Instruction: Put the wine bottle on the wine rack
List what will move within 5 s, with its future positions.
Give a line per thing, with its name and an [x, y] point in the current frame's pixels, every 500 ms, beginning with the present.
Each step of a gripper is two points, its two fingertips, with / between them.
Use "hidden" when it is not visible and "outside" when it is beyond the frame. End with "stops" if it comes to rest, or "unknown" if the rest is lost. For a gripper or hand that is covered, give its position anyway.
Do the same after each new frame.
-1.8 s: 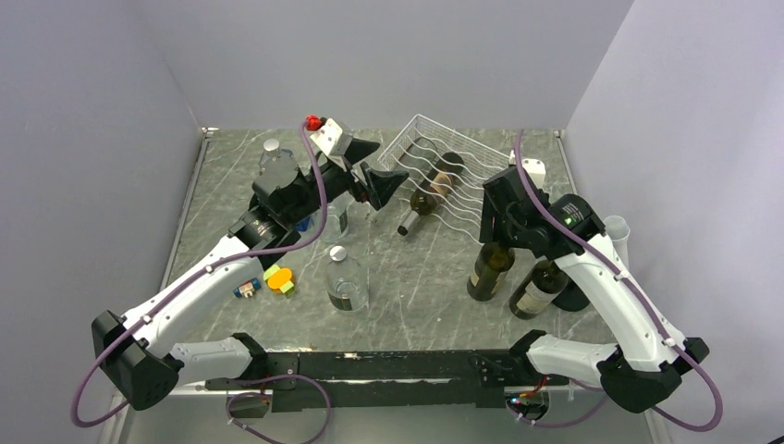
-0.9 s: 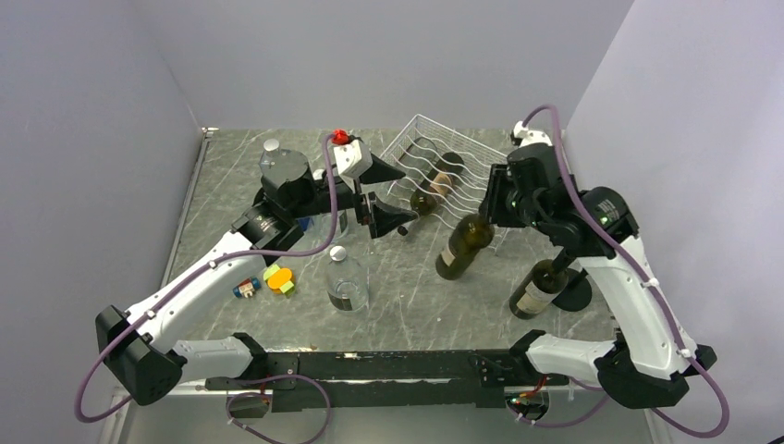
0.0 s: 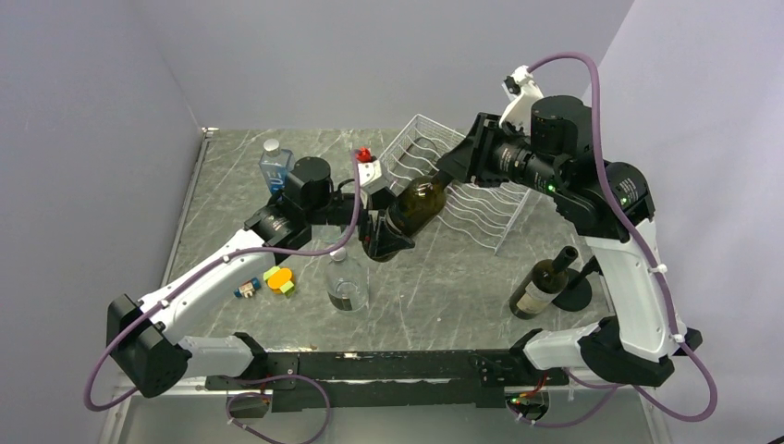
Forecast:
dark wine bottle with cream label: [415, 207] [416, 202] [418, 195] [421, 184] [428, 165] [429, 185] [428, 192] [424, 192] [423, 193] [438, 183] [454, 172]
robot's left gripper: [407, 210]/[414, 244] [408, 212]/[415, 246] [409, 212]/[415, 242] [405, 181]/[415, 213] [403, 159]/[415, 193] [413, 168]/[419, 203] [411, 164]/[413, 195] [411, 158]/[412, 188] [409, 159]/[410, 188] [405, 141]/[410, 175] [387, 129]/[403, 162]
robot's right gripper: [440, 162]/[451, 162] [446, 158]/[456, 159] [447, 156]/[457, 157] [439, 159]/[475, 158] [476, 149]/[516, 152] [440, 172]/[476, 162] [432, 213]/[462, 202] [434, 230]/[457, 221] [440, 233]/[450, 229] [443, 219]/[453, 216] [464, 203]/[475, 203]

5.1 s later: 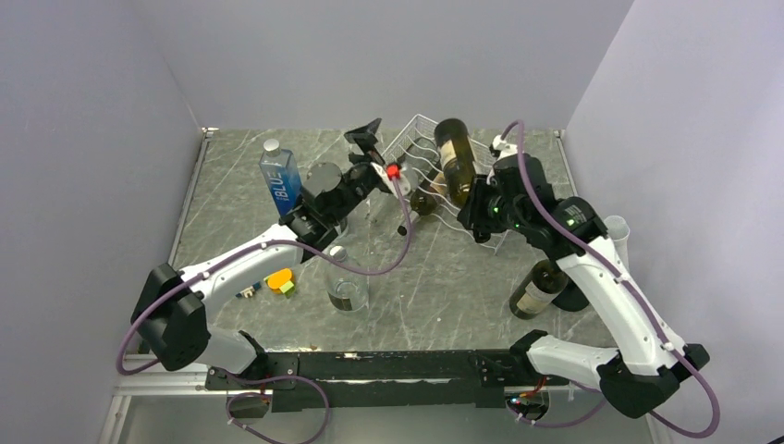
dark wine bottle with cream label: [458, 169] [448, 189] [432, 217] [431, 228] [445, 239] [457, 240] [461, 225] [462, 208] stops
robot's left gripper: [381, 121]/[404, 155] [356, 101]/[395, 128] [332, 131]/[372, 146] [309, 163]/[349, 177] [286, 173]/[327, 186] [285, 172]/[325, 183] [287, 171]/[326, 179] [294, 171]/[333, 179] stops
robot's right gripper: [460, 216]/[472, 216] [453, 235]/[464, 235] [437, 260]/[448, 258] [438, 270]/[449, 269] [449, 280]/[459, 279] [455, 280]/[465, 280] [452, 264]/[462, 267] [441, 242]/[451, 246] [442, 230]/[451, 233] [442, 232]/[454, 237] [440, 217]/[471, 229]

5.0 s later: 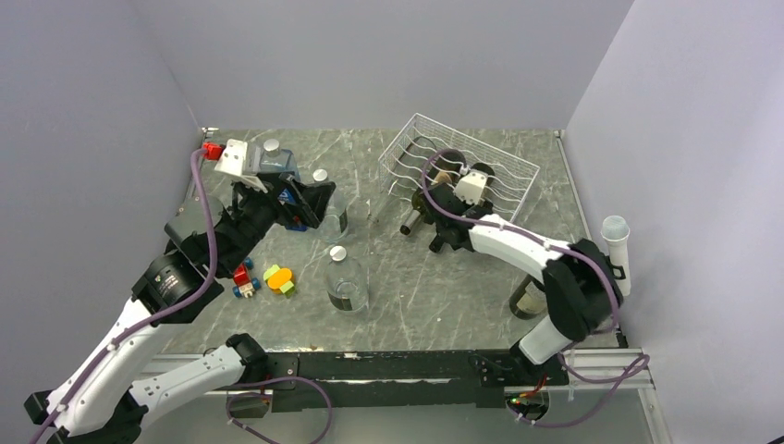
green wine bottle with picture label: [540, 286] [540, 286] [540, 286] [540, 286] [540, 286] [527, 270] [489, 270] [472, 283] [467, 288] [461, 292] [457, 295]
robot's left gripper: [295, 173]/[333, 182] [298, 177]/[336, 186] [322, 189]/[357, 198] [326, 194]/[359, 201] [320, 193]/[354, 195] [344, 188]/[377, 194] [412, 211]/[432, 239] [444, 276]/[455, 310] [455, 284]/[468, 321] [455, 289]/[464, 330] [455, 292]/[462, 327]
robot's right gripper: [440, 214]/[472, 226] [467, 186]/[506, 192] [545, 200]/[588, 218] [559, 235]/[594, 254] [560, 253]/[572, 259] [547, 237]/[560, 241] [505, 229]/[517, 228] [488, 241]/[498, 238] [484, 249]/[494, 245] [480, 252]/[488, 247] [478, 256]/[486, 251]

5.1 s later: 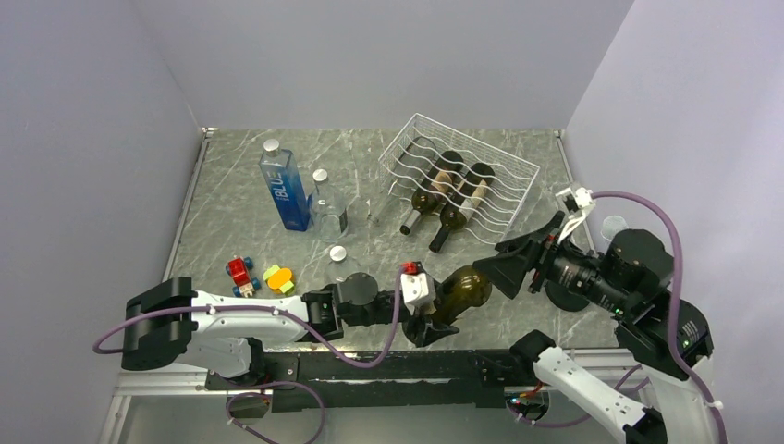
green wine bottle with picture label: [456, 296] [452, 299] [447, 297] [438, 287] [437, 274] [438, 270] [439, 261] [444, 250] [468, 231] [459, 242] [476, 235]
robot's left gripper: [451, 294]/[459, 328] [440, 284]/[446, 319] [436, 270]/[432, 301] [434, 261]/[425, 287] [438, 248]/[428, 273] [440, 244]/[428, 268] [436, 241]/[424, 266] [440, 226]/[432, 257] [429, 228]/[431, 266] [400, 231]/[424, 273] [390, 235]/[422, 262]
robot's right gripper: [473, 260]/[494, 245] [500, 253]/[528, 232] [479, 284]/[505, 263] [473, 308]/[498, 291] [470, 312]/[488, 297] [467, 314]/[475, 307] [463, 313]/[470, 307] [468, 297]/[476, 293] [477, 279]/[487, 278] [469, 284]/[480, 284] [478, 280]/[489, 280]

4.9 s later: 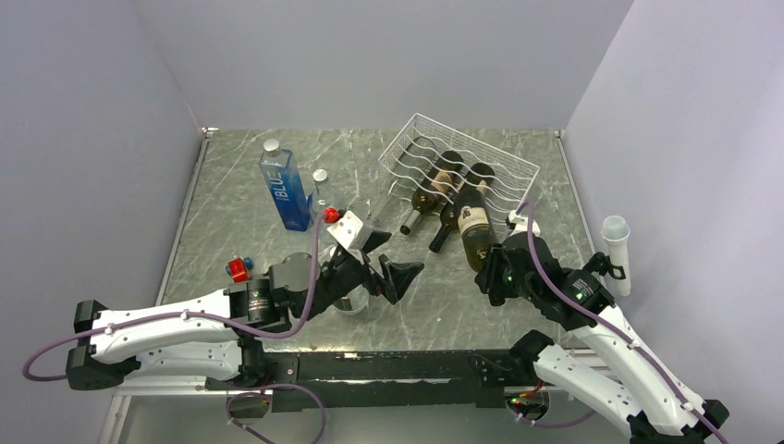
green wine bottle with picture label: [477, 233] [476, 250] [480, 258] [489, 258] [486, 250] [490, 238] [495, 226] [500, 213] stops
robot's left gripper: [391, 235]/[422, 263] [381, 230]/[414, 254] [365, 226]/[400, 244] [365, 227]/[399, 244] [363, 228]/[398, 245] [364, 229]/[399, 246] stops
robot's right gripper: [478, 278]/[489, 279] [478, 296]/[489, 296] [483, 298]/[494, 299] [484, 295]/[495, 298] [475, 285]/[484, 289] [475, 272]/[483, 277] [476, 259]/[484, 265] [482, 245]/[491, 249] [485, 240]/[494, 244] [481, 237]/[497, 246] [482, 220]/[510, 237]

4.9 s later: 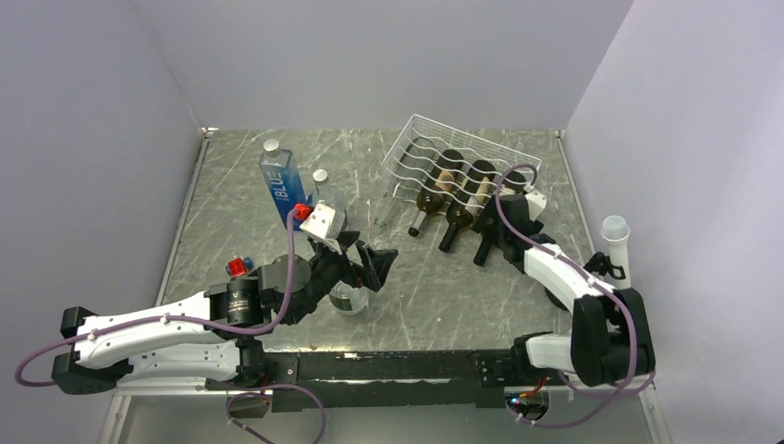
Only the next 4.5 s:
round clear bottle with white cap: [345, 282] [345, 282] [345, 282] [345, 282] [347, 282] [355, 281] [383, 281] stops
robot's left gripper: [360, 233]/[396, 250] [359, 230]/[394, 250] [341, 229]/[377, 244] [326, 260]/[362, 268] [328, 269]/[362, 276] [355, 260]/[366, 264] [379, 262]/[389, 268] [364, 254]/[393, 271] [321, 251]/[347, 260] [315, 258]/[345, 265]
robot's right gripper: [481, 224]/[509, 240] [474, 210]/[506, 220] [442, 231]/[466, 223] [408, 268]/[428, 249] [397, 266]/[420, 245] [404, 261]/[429, 240] [412, 262]/[439, 243] [404, 254]/[432, 234] [370, 269]/[396, 245] [379, 269]/[390, 260]

